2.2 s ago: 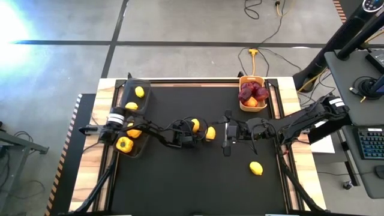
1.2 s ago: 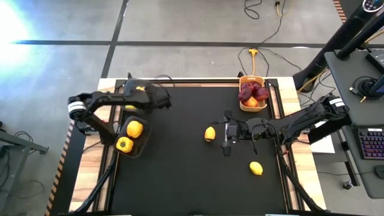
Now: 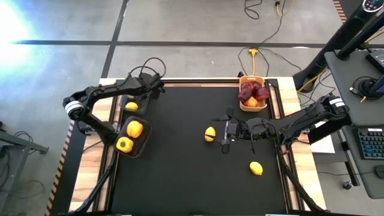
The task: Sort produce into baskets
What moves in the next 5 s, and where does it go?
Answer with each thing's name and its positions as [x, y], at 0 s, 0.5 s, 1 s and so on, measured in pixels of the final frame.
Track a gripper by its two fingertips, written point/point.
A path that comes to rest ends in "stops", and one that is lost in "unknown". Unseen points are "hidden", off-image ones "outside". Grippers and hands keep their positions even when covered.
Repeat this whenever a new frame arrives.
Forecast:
yellow lemon: [210, 134] [210, 134] [210, 134] [210, 134] [210, 134] [209, 133] [184, 118] [159, 104] [143, 96] [137, 96] hidden
left gripper: [139, 86]/[148, 94] [165, 115]/[166, 129] [194, 129]/[191, 147] [207, 127]/[205, 147] [210, 127]/[208, 144] [210, 128]/[208, 140] [185, 113]/[186, 124] [157, 99]/[163, 109] [140, 92]/[148, 99] [130, 88]/[145, 96] [150, 96]/[158, 111]
right gripper: [211, 120]/[205, 134] [222, 124]/[219, 139] stops

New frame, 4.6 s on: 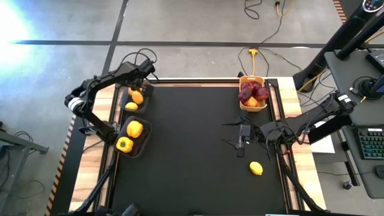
yellow lemon: [256, 168] [256, 168] [256, 168] [253, 166] [249, 164] [235, 162] [214, 161] [200, 159] [185, 141] [145, 98] hidden
left gripper: [129, 88]/[146, 96] [155, 98]/[161, 115] [190, 138]/[185, 155] [197, 141]/[194, 157] [205, 143]/[203, 159] [206, 146]/[204, 162] [205, 149]/[200, 165] [203, 152]/[197, 166] [187, 135]/[185, 146] [142, 91]/[147, 101] [134, 86]/[142, 94]
right gripper: [221, 124]/[221, 140] [222, 125]/[221, 140] [216, 138]/[217, 152] [228, 146]/[230, 160] [241, 154]/[243, 167] [234, 156]/[235, 168] [214, 155]/[212, 166] [203, 153]/[199, 166] [207, 158]/[207, 172] [207, 162]/[211, 177] [205, 162]/[209, 177]

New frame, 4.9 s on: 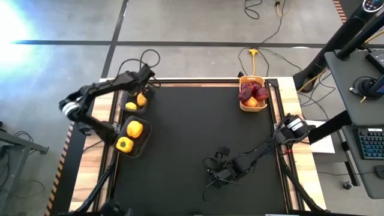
left gripper: [133, 85]/[141, 92] [139, 94]/[146, 104] [146, 103]/[151, 116] [154, 116]/[156, 132] [160, 128]/[158, 145] [155, 125]/[153, 142] [151, 120]/[148, 137] [151, 125]/[148, 141] [153, 127]/[148, 144] stops
right gripper: [206, 163]/[209, 178] [201, 159]/[206, 174] [196, 156]/[202, 171] [193, 153]/[199, 168] [200, 152]/[205, 164] [223, 142]/[225, 147] [237, 122]/[237, 124] [242, 118]/[242, 120] [244, 125]/[244, 127] stops

